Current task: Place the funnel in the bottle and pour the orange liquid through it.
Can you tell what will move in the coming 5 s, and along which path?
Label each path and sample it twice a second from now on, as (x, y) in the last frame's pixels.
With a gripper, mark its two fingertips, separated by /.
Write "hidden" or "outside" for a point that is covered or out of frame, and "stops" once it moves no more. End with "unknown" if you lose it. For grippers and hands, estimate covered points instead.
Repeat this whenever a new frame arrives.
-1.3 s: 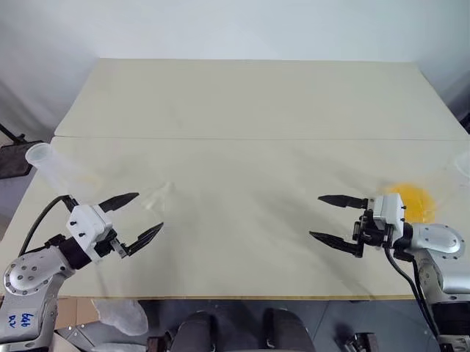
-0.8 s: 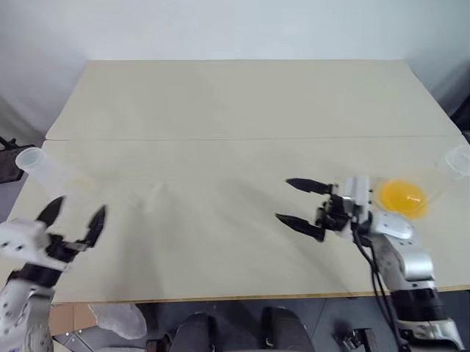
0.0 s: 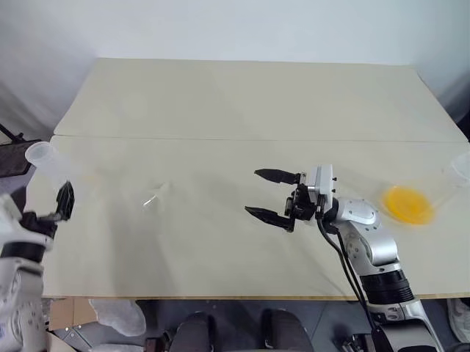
translucent plastic conical bottle: (66, 174) (70, 163) (74, 153) (110, 130) (239, 169) (254, 178) stops
left gripper: (25, 186)/(68, 180) (33, 163)/(76, 157) (42, 140)/(84, 134) (90, 105)/(132, 106) (256, 141)/(262, 161) (261, 147)/(276, 184) (235, 118)/(248, 152) (121, 185)/(151, 202) (64, 224)/(103, 231) (118, 206)/(150, 211) (152, 189)/(171, 192)
right gripper: (254, 172)/(245, 207) (257, 170)/(246, 204) (260, 168)/(247, 202) (278, 164)/(263, 197) (351, 188)/(325, 215) (345, 188)/(316, 213) (332, 179)/(305, 207) (293, 177)/(278, 210) (270, 176)/(262, 213) (277, 178)/(267, 214) (285, 179)/(272, 213)

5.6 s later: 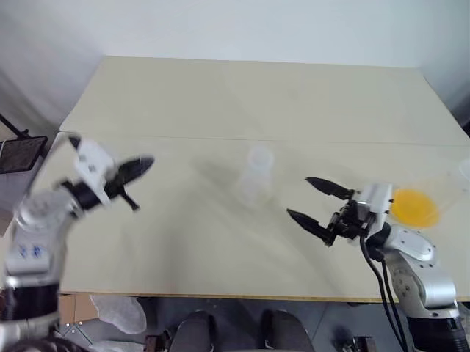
small clear funnel: (149, 158) (238, 123) (256, 137) (260, 150) stops
large clear conical flask: (429, 190) (429, 190) (429, 190) (429, 190) (429, 190) (429, 190) (429, 190) (430, 191) (431, 192) (433, 193) (419, 182)
left gripper: (151, 158)/(154, 160) (235, 130)/(237, 135) (248, 142)/(247, 146) (266, 129)/(257, 164) (170, 144)/(188, 175) (200, 162)/(216, 196) (230, 180)/(243, 216) (232, 182)/(248, 217) (232, 178)/(250, 214) (232, 174)/(252, 210) (229, 171)/(248, 207)
right gripper: (305, 178)/(286, 209) (336, 184)/(309, 206) (339, 183)/(310, 205) (336, 185)/(306, 208) (368, 154)/(333, 172) (414, 171)/(392, 184) (461, 189)/(451, 195) (469, 181)/(455, 183) (469, 173)/(447, 173) (469, 166)/(440, 163) (464, 157)/(427, 150)

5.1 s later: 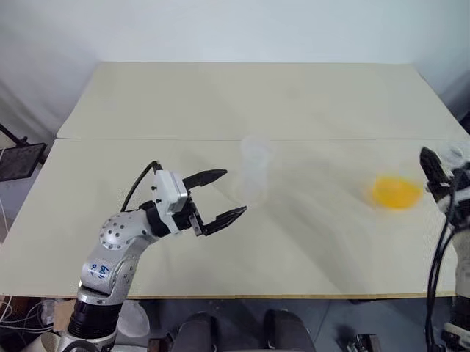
large clear conical flask: (416, 179) (342, 117) (325, 106) (312, 94) (310, 92) (303, 96) (302, 89) (302, 87) (302, 86) (303, 83) (303, 81)
left gripper: (228, 171)/(247, 207) (213, 166)/(234, 197) (209, 169)/(230, 198) (209, 169)/(231, 197) (213, 169)/(235, 196) (214, 167)/(237, 194) (215, 164)/(240, 192) stops
right gripper: (463, 155)/(424, 147) (365, 85)/(324, 104) (298, 95)/(288, 130) (281, 92)/(276, 130) (275, 96)/(274, 133) (267, 105)/(268, 139) (265, 98)/(268, 133) stops

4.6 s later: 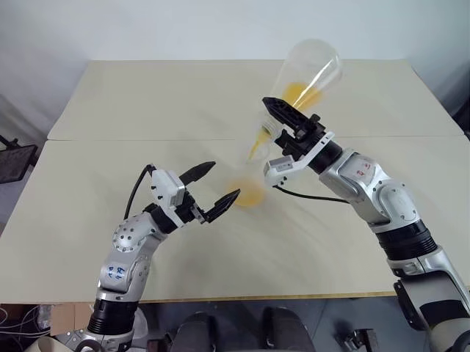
large clear conical flask: (303, 82) (303, 80) (303, 78) (305, 74) (306, 72) (308, 72) (308, 66) (308, 67) (315, 85) (342, 127) (370, 167)
right gripper: (262, 98)/(267, 133) (262, 97)/(267, 132) (262, 96)/(267, 132) (263, 93)/(268, 130) (265, 92)/(270, 128) (265, 93)/(270, 129) (264, 91)/(270, 127) (264, 90)/(270, 126) (293, 78)/(281, 115) (355, 102)/(325, 121) (412, 145)/(375, 143)

